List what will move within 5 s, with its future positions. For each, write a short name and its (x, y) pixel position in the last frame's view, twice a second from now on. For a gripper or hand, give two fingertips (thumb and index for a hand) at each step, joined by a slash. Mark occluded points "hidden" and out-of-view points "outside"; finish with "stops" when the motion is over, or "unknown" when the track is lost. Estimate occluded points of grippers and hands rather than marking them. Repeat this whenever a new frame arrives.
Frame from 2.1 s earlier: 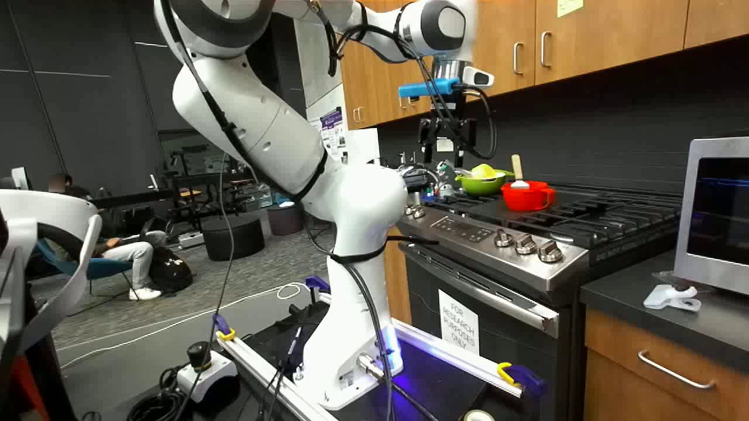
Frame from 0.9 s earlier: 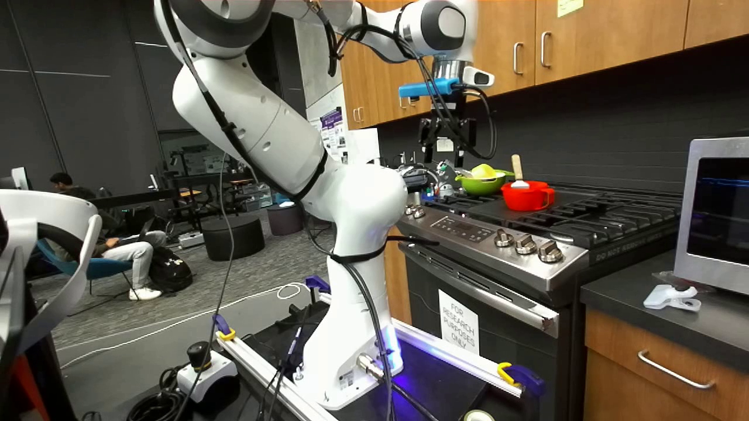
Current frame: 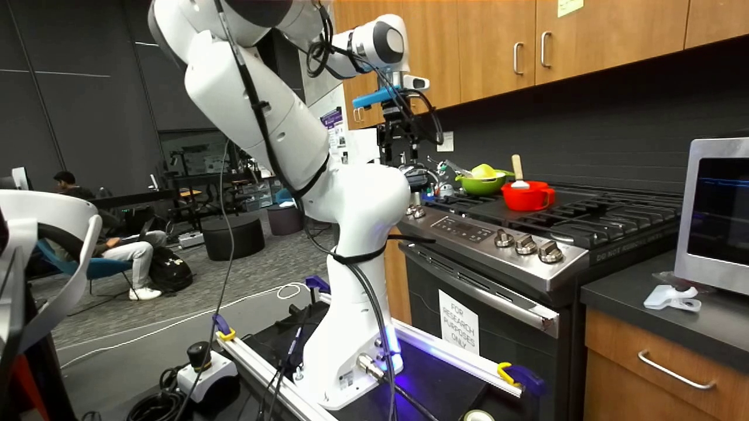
hand on the left: outside outside outside outside (98, 161)/(118, 165) (79, 158)/(102, 162) (61, 179)/(84, 187) (18, 161)/(43, 172) (5, 154)/(20, 168) (33, 135)/(58, 149) (54, 151)/(80, 162)
hand on the right: outside outside (89, 284)/(85, 298) (98, 274)/(97, 287) (111, 260)/(114, 272) (111, 261)/(114, 273) (111, 264)/(114, 276) (110, 266)/(112, 278) (107, 267)/(109, 280) stops
gripper: (413, 158)/(390, 160) (411, 119)/(398, 125) (427, 102)/(423, 110) (426, 102)/(423, 110) (435, 102)/(440, 106) (475, 92)/(489, 94) (504, 83)/(529, 85) (518, 95)/(546, 101) (539, 88)/(574, 97) (533, 80)/(561, 87) (533, 58)/(554, 66)

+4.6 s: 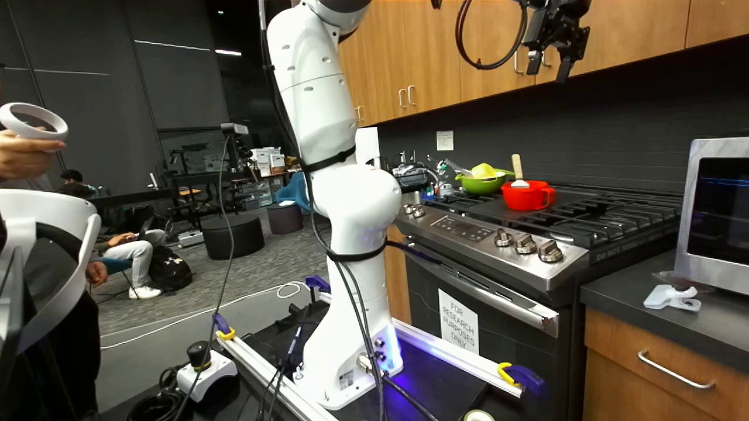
hand on the left: (39, 131)/(66, 145) (58, 156)/(84, 166) (78, 181)/(102, 187) (73, 191)/(96, 196) (61, 186)/(86, 193) (67, 187)/(92, 196) (84, 201)/(103, 211) (88, 210)/(103, 220) (92, 209)/(108, 218) (99, 210)/(119, 220) (99, 208)/(119, 219)
gripper: (533, 74)/(559, 82) (534, 58)/(555, 66) (540, 63)/(561, 67) (585, 78)/(611, 71) (650, 82)/(680, 71) (690, 64)/(709, 57) (735, 27)/(737, 35) (743, 50)/(738, 63) outside outside outside

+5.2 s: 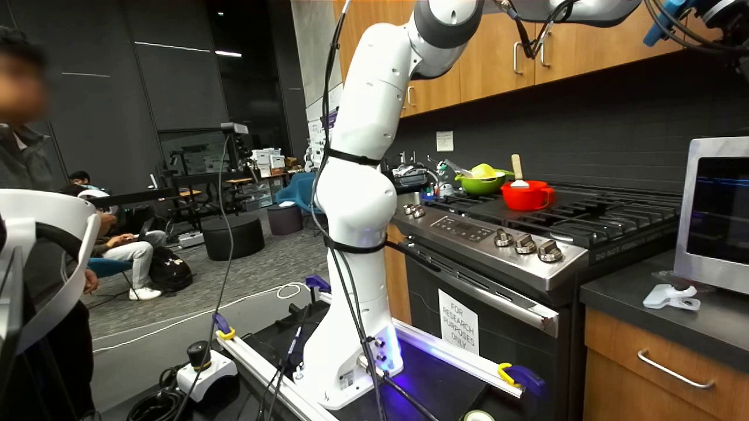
hand on the left: (97, 207)/(116, 218) (94, 189)/(116, 198) (102, 204)/(124, 215) (110, 225)/(134, 237) (104, 215)/(124, 228) (100, 191)/(121, 201) (107, 183)/(127, 190) (110, 178)/(129, 184) (102, 183)/(122, 191) stops
hand on the right: (94, 275)/(95, 288) (94, 282)/(93, 295) (93, 286)/(92, 299) (91, 289)/(90, 300) (89, 289)/(88, 301) (95, 282)/(95, 295) (110, 273)/(111, 285) (120, 266)/(122, 278) (119, 266)/(120, 278) (115, 268)/(117, 280) (113, 269)/(114, 282)

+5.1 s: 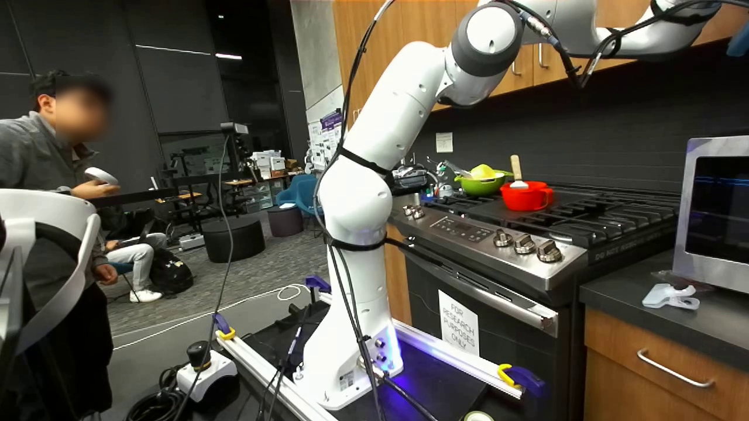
hand on the left: (99, 180)/(119, 187) (97, 193)/(117, 202) (94, 192)/(114, 200) (90, 190)/(110, 196) (95, 193)/(115, 200) (101, 197)/(121, 204) (104, 199)/(124, 207) (102, 199)/(122, 207) (101, 199)/(120, 207) stops

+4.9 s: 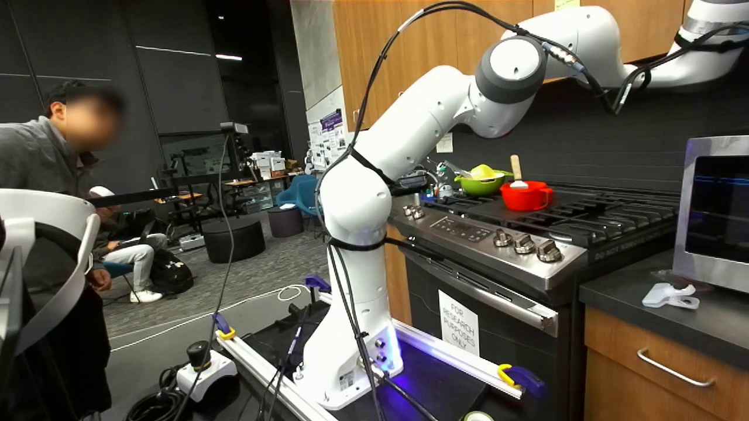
white plastic clip: (671, 297) (671, 297) (671, 297) (671, 297) (671, 297) (671, 297) (671, 297) (671, 297) (671, 297) (612, 284) hidden
wicker basket: hidden hidden hidden hidden hidden hidden hidden hidden (744, 311) (703, 288) (694, 290)
hand on the left: (98, 199)/(117, 207) (95, 187)/(115, 192) (80, 179)/(101, 183) (53, 172)/(75, 175) (45, 173)/(68, 175) (69, 144)/(92, 140) (86, 134)/(109, 130) (90, 140)/(112, 136) (82, 133)/(107, 133) (74, 124)/(101, 124) (85, 132)/(111, 136)

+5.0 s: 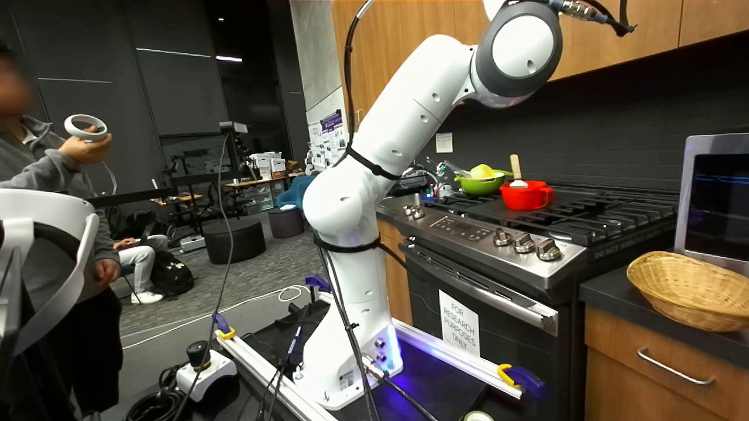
hand on the left: (85, 132)/(111, 136) (94, 141)/(117, 144) (97, 147)/(121, 152) (100, 151)/(123, 156) (104, 155)/(128, 159) (107, 155)/(132, 160) (100, 148)/(127, 151) (92, 143)/(118, 141) (90, 143)/(116, 140) (82, 130)/(103, 126) (73, 117)/(90, 112)

